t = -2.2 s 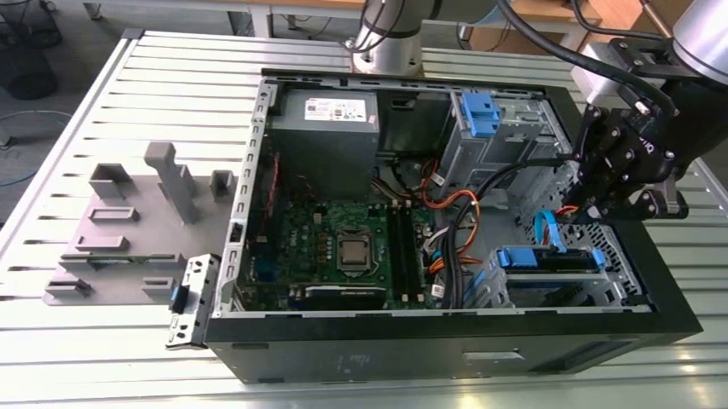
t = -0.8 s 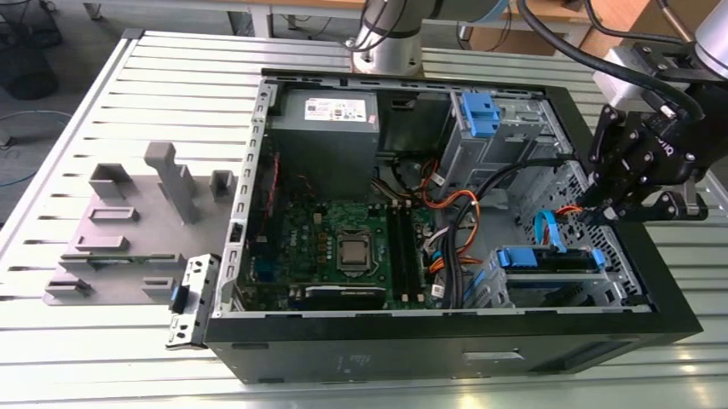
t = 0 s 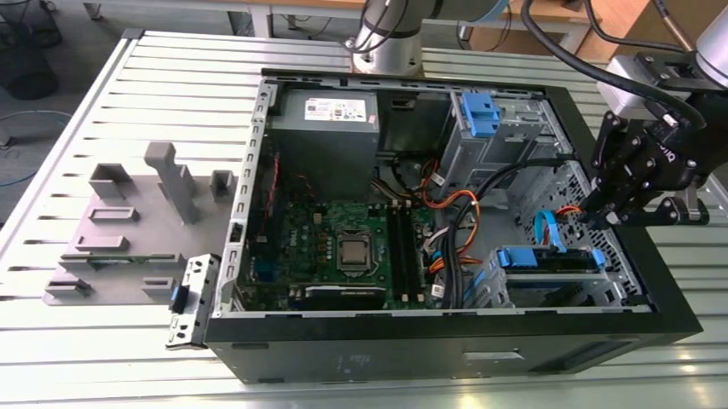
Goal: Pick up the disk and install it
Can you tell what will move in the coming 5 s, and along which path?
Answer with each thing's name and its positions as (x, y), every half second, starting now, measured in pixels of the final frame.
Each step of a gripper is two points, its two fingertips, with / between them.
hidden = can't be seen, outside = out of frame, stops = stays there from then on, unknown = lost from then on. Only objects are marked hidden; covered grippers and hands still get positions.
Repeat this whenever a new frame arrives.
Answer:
black SATA power connector: (588, 217) (587, 218) (586, 218) (586, 219) (585, 219) (581, 220) (576, 220) (575, 224) (576, 229) (578, 235) (579, 240)
gripper: (591, 208)/(599, 225) (590, 209)/(598, 225) (591, 211)/(597, 224) (593, 215)/(595, 220) (593, 215)/(595, 220) (589, 215)/(591, 220) (583, 216)/(586, 220) (582, 219)/(584, 224) (584, 225)/(586, 230) (586, 231)/(588, 236) (588, 238)/(591, 243)

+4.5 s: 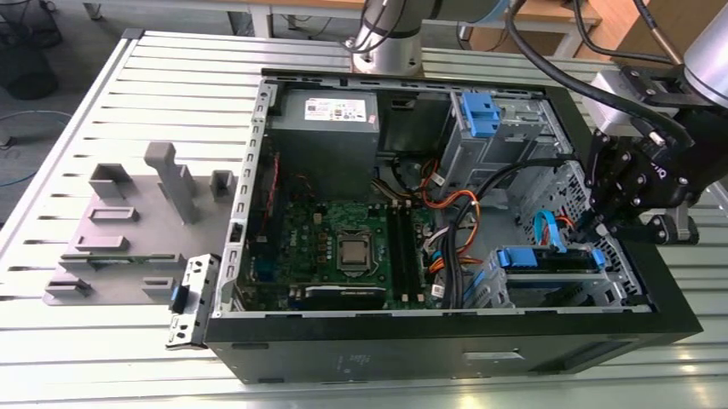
gripper: (586, 231)/(588, 236) (588, 238)/(591, 243) (589, 242)/(592, 247) (588, 244)/(591, 249) (588, 244)/(590, 250) stops

